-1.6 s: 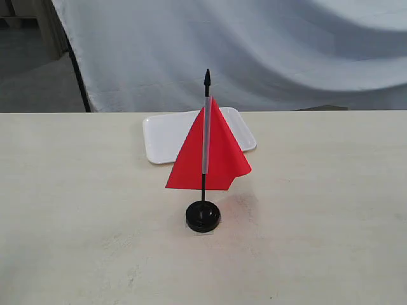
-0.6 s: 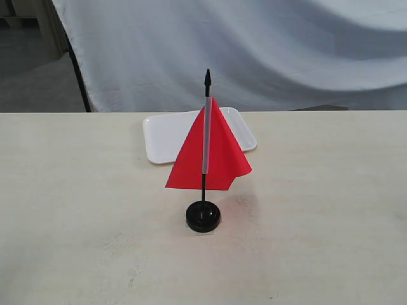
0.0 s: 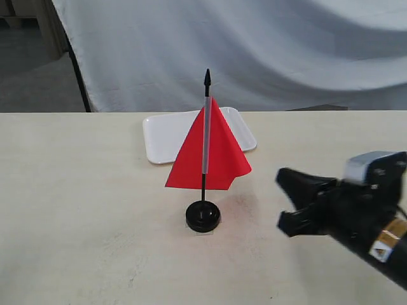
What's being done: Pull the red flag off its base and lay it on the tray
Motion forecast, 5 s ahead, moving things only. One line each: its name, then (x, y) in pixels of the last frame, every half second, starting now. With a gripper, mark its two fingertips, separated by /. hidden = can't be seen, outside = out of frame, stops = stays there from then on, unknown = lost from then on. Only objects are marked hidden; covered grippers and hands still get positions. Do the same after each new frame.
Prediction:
red flag on black pole: (207, 149) (207, 149) (207, 148) (204, 145) (210, 137) (225, 114) (239, 91) (230, 88) (200, 112) (195, 129) (197, 135)
robot's right gripper: (277, 172)/(277, 172) (213, 193)/(215, 191) (175, 197)/(225, 174) (176, 180)/(226, 163) (197, 170)/(200, 169) (209, 101)/(213, 100) (289, 70)/(292, 67) (258, 84)/(259, 81) (233, 109)/(234, 107) (224, 134)/(233, 102) (254, 101)/(259, 89)

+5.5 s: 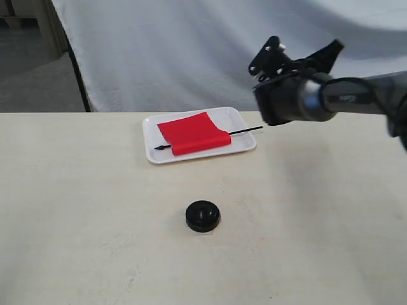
robot's right gripper: (325, 67)/(325, 67) (275, 108)/(275, 108) (368, 144)/(368, 144) outside outside outside outside outside stops

